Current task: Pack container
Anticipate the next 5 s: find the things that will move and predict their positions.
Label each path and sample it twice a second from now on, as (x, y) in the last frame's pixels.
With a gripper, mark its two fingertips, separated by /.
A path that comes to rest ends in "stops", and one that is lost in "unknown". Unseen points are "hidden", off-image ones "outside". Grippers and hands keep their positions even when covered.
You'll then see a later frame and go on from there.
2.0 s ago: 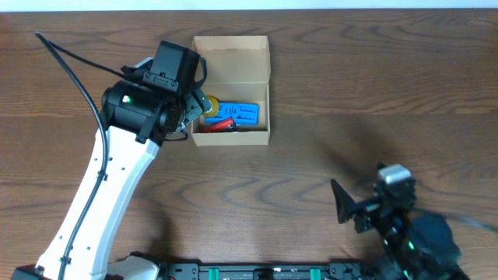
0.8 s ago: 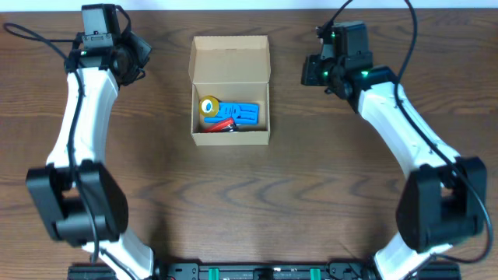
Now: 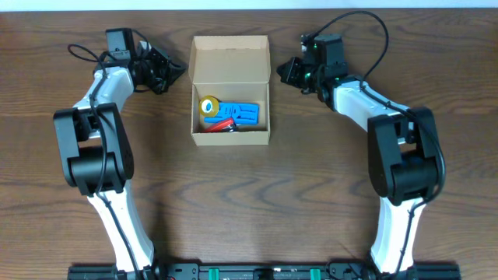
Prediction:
cardboard box with hinged lid: (230, 91) (232, 89) (230, 85) (227, 103) (226, 114) stops
robot's left gripper: (184, 68)/(185, 68) (198, 64)/(198, 64) (196, 69)/(196, 69) (189, 68)/(190, 68) (177, 73)/(177, 72) (160, 88)/(160, 88) (158, 89)/(159, 88) (140, 95)/(173, 79) (138, 93)/(173, 77) (138, 148)/(176, 141) (152, 193)/(189, 196)
robot's right gripper: (278, 67)/(278, 67) (270, 59)/(270, 59) (262, 44)/(262, 44) (250, 52)/(250, 52) (239, 82)/(239, 82) (224, 114)/(224, 114) (223, 119)/(223, 119) (212, 117)/(236, 102) (249, 104)/(287, 80) (311, 163)/(350, 135) (325, 193)/(364, 163)

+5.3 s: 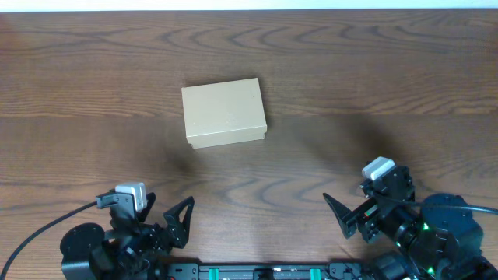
robot's left gripper: (155, 194)/(192, 199) (124, 184)/(167, 187) (132, 183)/(172, 188) (138, 189)/(176, 194) (132, 190)/(170, 193) stops
robot's right gripper: (325, 194)/(364, 164) (325, 194)/(364, 164) (325, 194)/(364, 164) (325, 194)/(364, 164) (325, 194)/(364, 164) (333, 194)/(374, 168) (351, 189)/(394, 181) (347, 190)/(387, 187) stops

